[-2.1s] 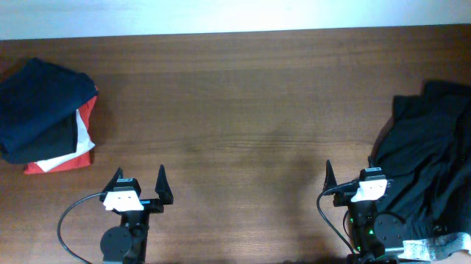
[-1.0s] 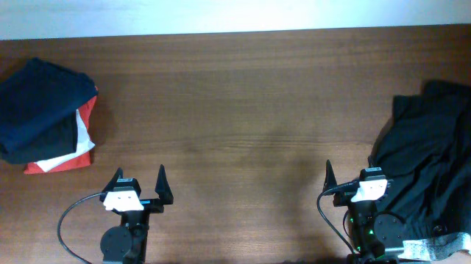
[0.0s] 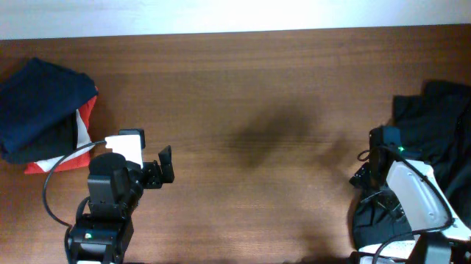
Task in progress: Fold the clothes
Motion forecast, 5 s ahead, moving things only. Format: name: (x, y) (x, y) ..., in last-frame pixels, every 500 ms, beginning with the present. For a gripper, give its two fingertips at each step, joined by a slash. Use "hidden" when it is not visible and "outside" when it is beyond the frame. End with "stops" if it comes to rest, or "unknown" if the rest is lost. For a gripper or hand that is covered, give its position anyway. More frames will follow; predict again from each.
black shorts: (433, 169) (357, 157) (302, 150) (297, 151) (234, 136) (229, 141) (220, 150) (210, 161) (210, 159) (211, 157) (217, 149)
robot's left gripper: (129, 150)/(169, 148) (137, 145)/(162, 144) (169, 157)/(198, 157) (185, 160)/(185, 160) (176, 182)/(207, 176) (183, 194)/(183, 194) (173, 196)/(173, 196) (133, 203)/(133, 203) (130, 196)/(130, 196) (131, 193)/(131, 193) (120, 189)/(145, 177)
robot's right gripper: (364, 188)/(394, 212) (272, 161)/(272, 161) (321, 167)/(350, 184) (339, 174)/(367, 195) (338, 158)/(363, 177) (349, 170)/(353, 173) (349, 174)/(356, 179) (320, 145)/(335, 148) (265, 114)/(282, 112) (264, 93)/(264, 93) (327, 105)/(360, 117)

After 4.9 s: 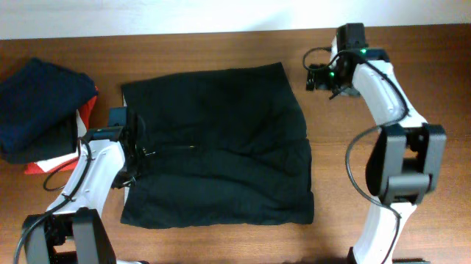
black shorts: (217, 149) (217, 149) (217, 147) (218, 145) (233, 136) (233, 129) (229, 129) (247, 142) stops
robot's left gripper: (129, 180)/(133, 178) (125, 219)/(152, 193) (143, 214)/(143, 214) (144, 213)/(144, 213) (152, 176)/(152, 176) (147, 130)/(147, 130) (124, 152)/(143, 130) (129, 161)/(156, 139) (129, 163)/(156, 141) (152, 145)/(180, 138) (153, 148)/(181, 141)
robot's right gripper: (310, 85)/(341, 90) (328, 170)/(354, 195) (284, 186)/(313, 207) (301, 205)/(301, 205) (348, 129)/(348, 129) (300, 74)/(301, 74) (298, 98)/(306, 99) (329, 161)/(329, 161) (296, 87)/(306, 87) (241, 133)/(246, 130) (240, 113)/(252, 109)

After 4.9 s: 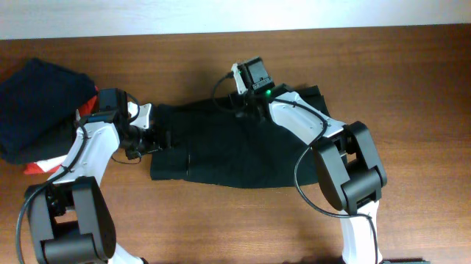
black shorts: (247, 142) (245, 142) (232, 143) (217, 140) (240, 144) (245, 146) (249, 148) (263, 152) (266, 154) (197, 106) (126, 125)
robot's left gripper: (153, 149)/(181, 141) (170, 143)/(177, 142) (159, 122)/(159, 122) (182, 108)/(182, 108) (242, 122)/(242, 122) (235, 91)/(253, 90) (212, 106)/(232, 105) (210, 125)/(237, 126) (233, 113)/(253, 117) (189, 78)/(190, 78) (116, 95)/(117, 95)
robot's right gripper: (231, 104)/(241, 101) (276, 98)/(297, 94) (242, 151)/(243, 151) (223, 148)/(224, 148) (297, 162)/(298, 162) (321, 152)/(321, 152) (265, 180)/(265, 180) (311, 130)/(316, 130) (312, 135)/(318, 135) (346, 128)/(352, 129) (348, 131)/(354, 132)

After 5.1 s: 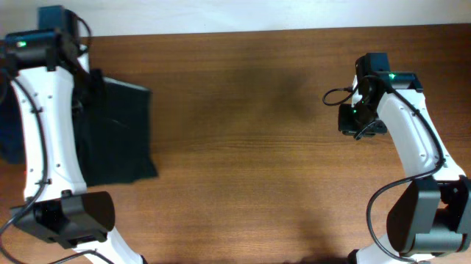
black shorts: (112, 132) (96, 83) (61, 82) (52, 103) (46, 105) (41, 107) (44, 106) (47, 104) stops
robot's left gripper: (94, 105)/(95, 105) (74, 58)/(75, 58) (28, 64)/(29, 64) outside/(19, 97) (0, 67)/(20, 54) (10, 133)/(29, 112) (102, 70)/(139, 62) (144, 151)/(182, 152) (117, 190)/(161, 188) stops
robot's right gripper: (348, 131)/(354, 132) (348, 131)/(354, 132) (348, 132)/(354, 132) (348, 132)/(354, 133) (347, 132)/(353, 132) (347, 133)/(353, 134) (318, 130)/(345, 135) (311, 184)/(344, 191) (337, 180)/(377, 179) (335, 167)/(375, 162) (329, 161)/(367, 158)

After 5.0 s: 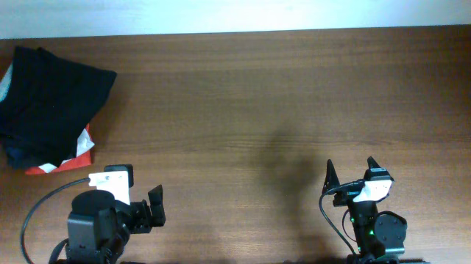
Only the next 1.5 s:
robot's left gripper: (117, 191)/(161, 188) (117, 191)/(161, 188) (118, 166)/(157, 162) (122, 169)/(161, 166)

